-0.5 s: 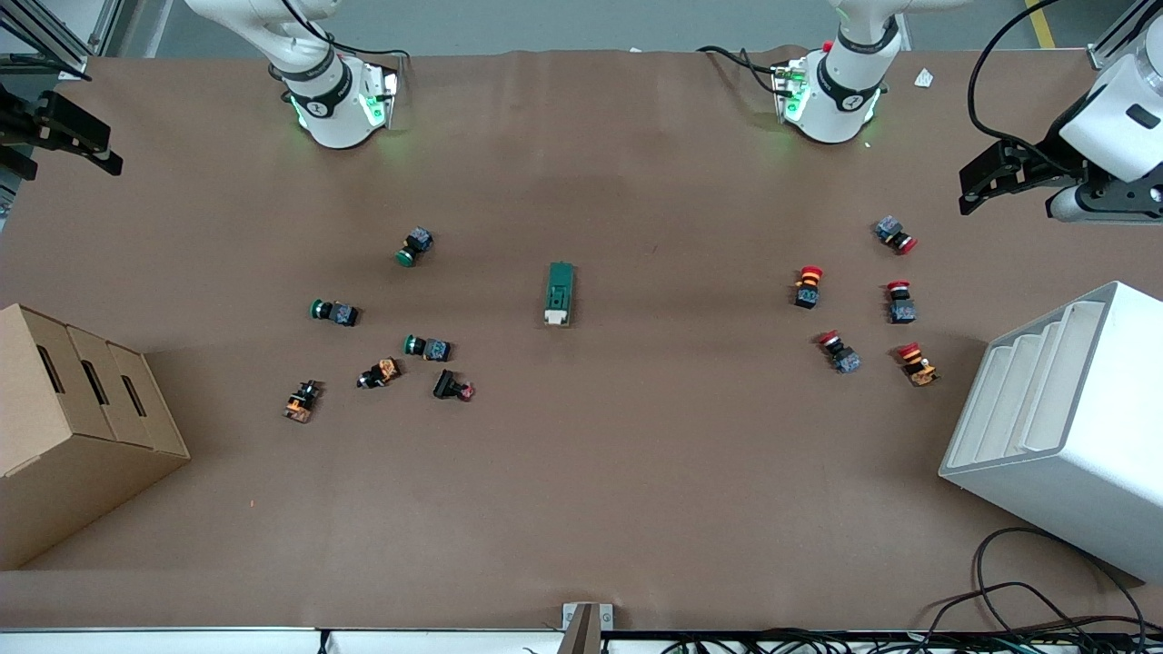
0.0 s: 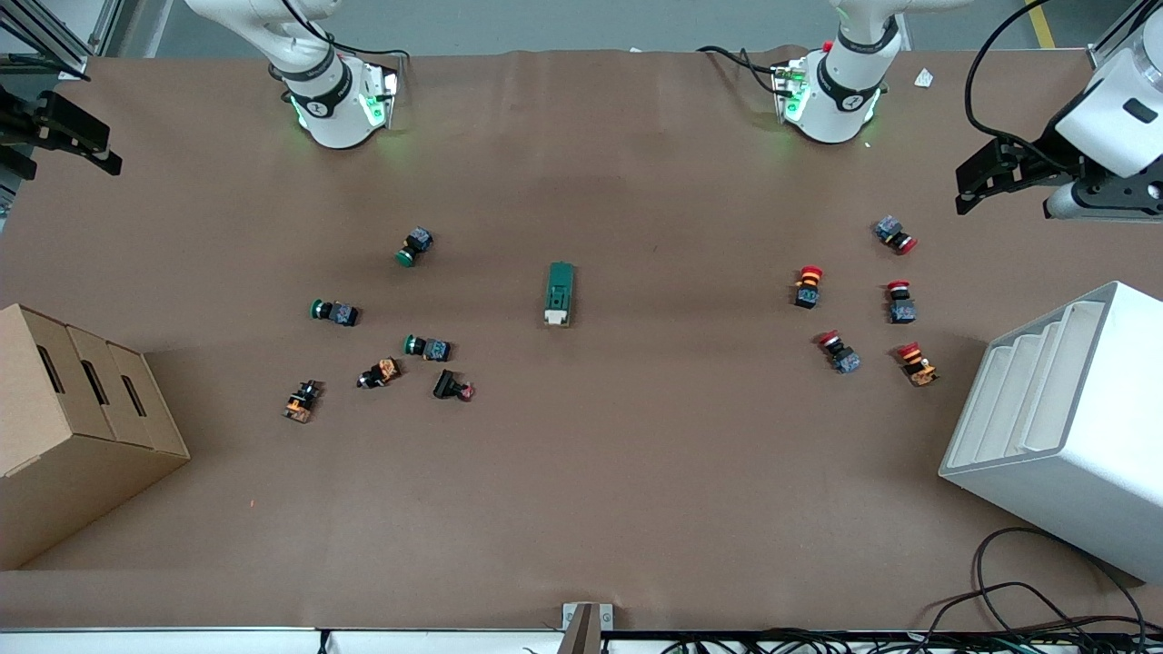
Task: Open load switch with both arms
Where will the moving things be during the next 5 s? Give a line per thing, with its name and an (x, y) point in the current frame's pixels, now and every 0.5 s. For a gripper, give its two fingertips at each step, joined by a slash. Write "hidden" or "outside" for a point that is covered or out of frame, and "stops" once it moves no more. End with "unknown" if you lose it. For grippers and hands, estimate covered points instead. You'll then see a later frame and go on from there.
robot's left gripper: (963, 208)/(1044, 211) (836, 215)/(911, 222) (673, 207)/(738, 202) (593, 190)/(648, 178) (552, 202)/(600, 190) (540, 219)/(584, 211) (531, 242)/(575, 240) (537, 258)/(580, 258) (539, 269)/(582, 271) stops
robot's right gripper: (38, 173)/(118, 168) (38, 172)/(118, 167) (44, 190)/(122, 186) (76, 252)/(147, 250) (152, 272)/(212, 292) (345, 286)/(389, 323) (460, 291)/(488, 334) (517, 299)/(533, 344) (540, 287)/(555, 331) (543, 271)/(560, 315) (538, 246)/(556, 291)

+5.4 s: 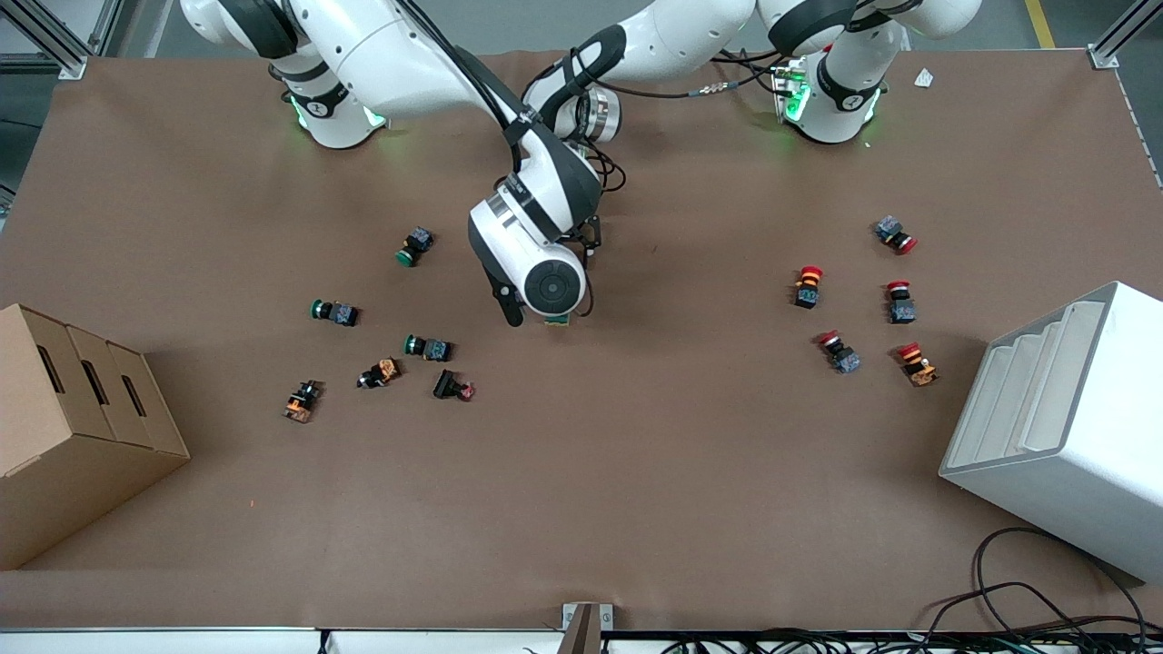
robot's left gripper: (540, 268)/(584, 270) (541, 267)/(584, 269) (541, 267)/(584, 268) (541, 267)/(584, 268) (542, 263)/(585, 259) (530, 266)/(576, 255) (571, 292)/(627, 274) (695, 353)/(761, 330) (815, 380)/(888, 363) (919, 343)/(1000, 338) (968, 272)/(1053, 272)
robot's right gripper: (540, 236)/(559, 280) (538, 230)/(557, 272) (538, 234)/(557, 276) (470, 288)/(502, 326) (318, 333)/(369, 358) (179, 343)/(239, 352) (78, 322)/(147, 329) (62, 324)/(133, 329) (82, 298)/(157, 299) (55, 257)/(133, 260) (29, 200)/(109, 205)

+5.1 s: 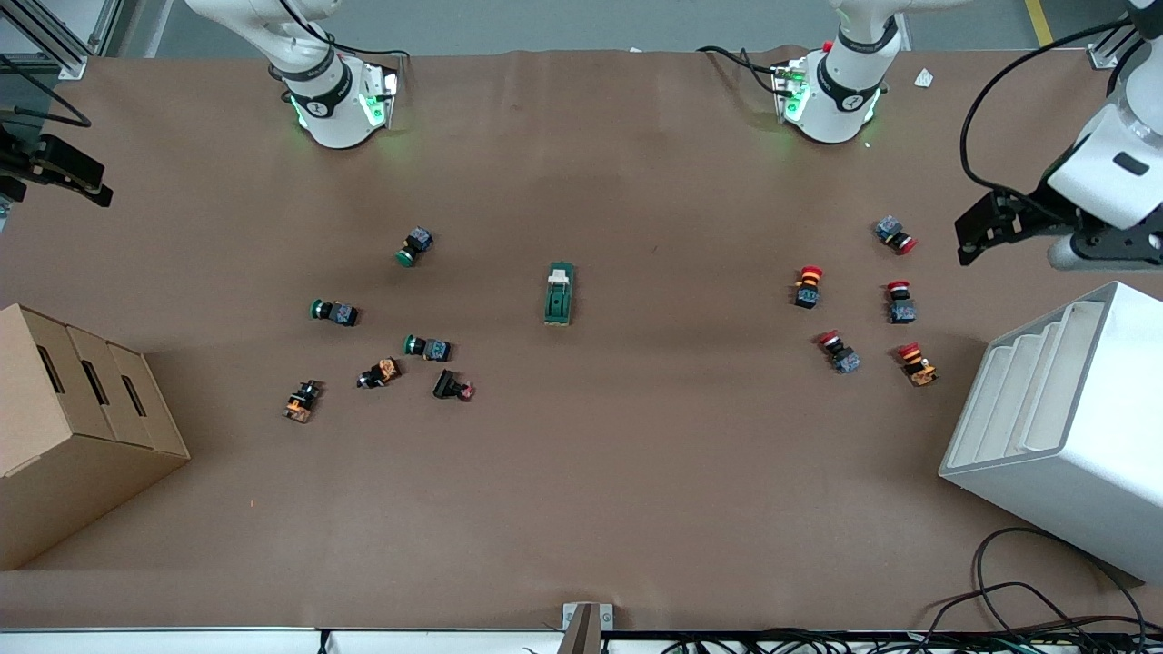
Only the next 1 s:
robot's left gripper: (966, 259)/(1049, 260) (961, 218)/(1041, 222) (962, 217)/(1042, 222)

